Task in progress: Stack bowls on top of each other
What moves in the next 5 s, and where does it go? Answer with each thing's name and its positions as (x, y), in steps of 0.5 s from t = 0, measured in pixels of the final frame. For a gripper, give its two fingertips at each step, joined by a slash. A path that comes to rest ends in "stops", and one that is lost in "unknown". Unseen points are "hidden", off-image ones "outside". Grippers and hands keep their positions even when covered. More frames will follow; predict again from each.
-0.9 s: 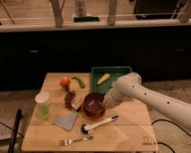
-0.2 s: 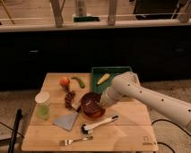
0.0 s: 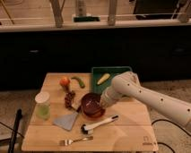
dark purple bowl: (92, 104) (94, 107) stops
robot's right gripper: (110, 112)/(93, 105) (111, 112)/(93, 104) (111, 111)/(93, 104) (112, 111)/(94, 103) (112, 110)/(95, 102) stops

